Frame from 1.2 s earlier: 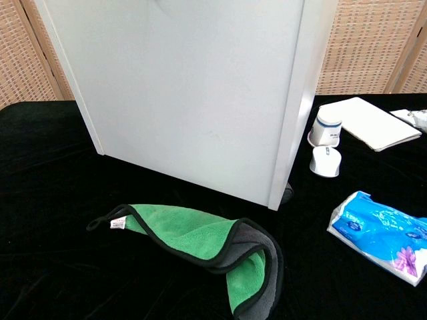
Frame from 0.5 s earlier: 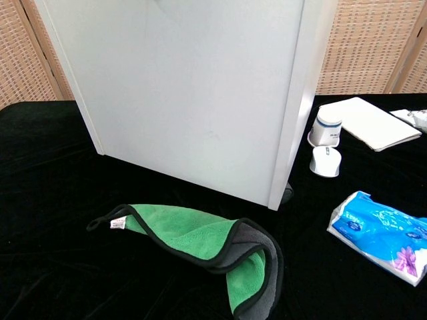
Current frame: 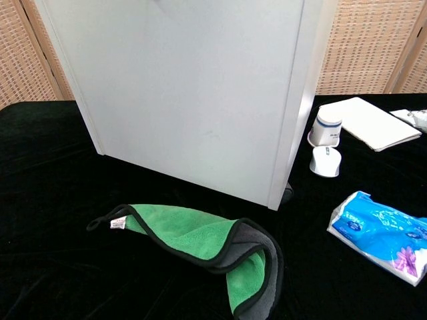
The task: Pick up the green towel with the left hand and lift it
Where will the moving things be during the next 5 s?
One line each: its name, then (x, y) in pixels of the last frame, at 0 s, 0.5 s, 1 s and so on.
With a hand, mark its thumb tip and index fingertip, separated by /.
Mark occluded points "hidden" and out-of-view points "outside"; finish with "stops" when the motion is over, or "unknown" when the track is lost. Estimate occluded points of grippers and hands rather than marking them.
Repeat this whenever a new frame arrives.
green and grey towel: (212, 248) (212, 248) (212, 248) (212, 249) (212, 250) (213, 253) (215, 257) (186, 243) (113, 207) (114, 162) (144, 141)
left robot hand: outside (25, 218)/(72, 152) (115, 237)/(155, 193) (139, 241)/(173, 208) (137, 239)/(169, 209) (141, 234)/(160, 213) (147, 231)/(154, 218) (127, 192)/(128, 183) (67, 130)/(58, 128) (65, 85)/(54, 79) (94, 51)/(84, 42)

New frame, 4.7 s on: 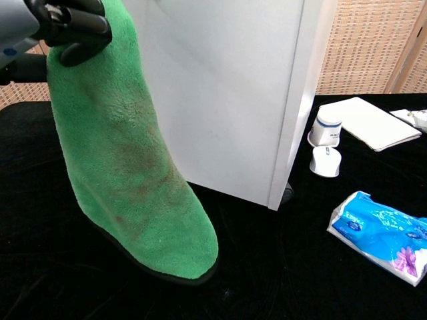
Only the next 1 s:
green and grey towel: (126, 150) (156, 135) (170, 146)
left robot hand: (75, 69)/(64, 61) (107, 39)/(97, 29) (132, 58)/(122, 49)

